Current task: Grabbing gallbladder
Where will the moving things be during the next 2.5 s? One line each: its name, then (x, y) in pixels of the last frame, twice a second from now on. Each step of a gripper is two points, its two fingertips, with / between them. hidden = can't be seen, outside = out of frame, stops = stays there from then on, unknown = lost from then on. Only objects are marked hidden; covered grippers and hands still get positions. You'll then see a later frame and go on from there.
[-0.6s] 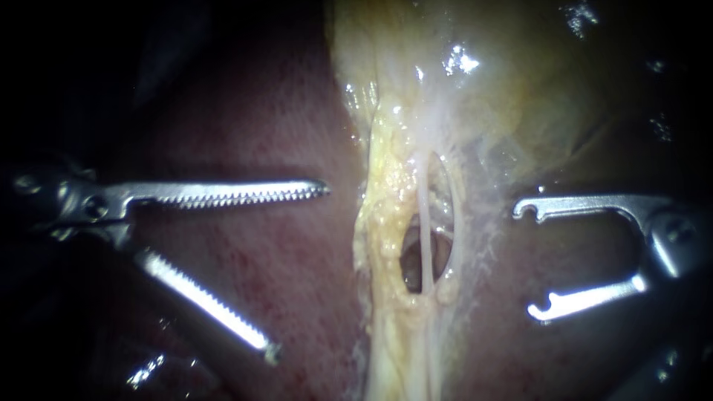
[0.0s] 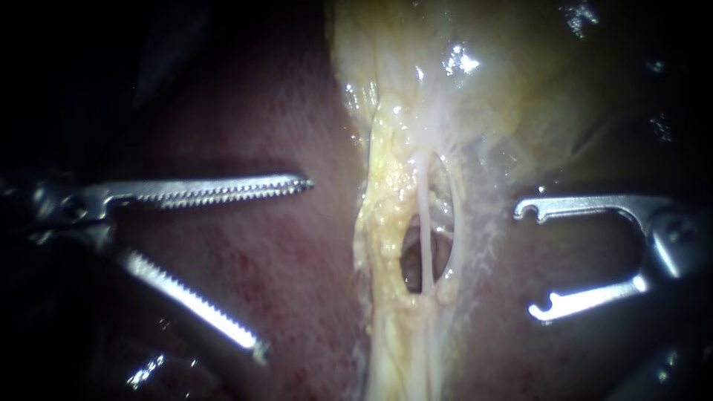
left gripper: (313, 183)/(265, 358) (331, 166)/(313, 305) (356, 180)/(357, 279) (374, 182)/(381, 260) (389, 184)/(396, 226) (385, 187)/(384, 198)

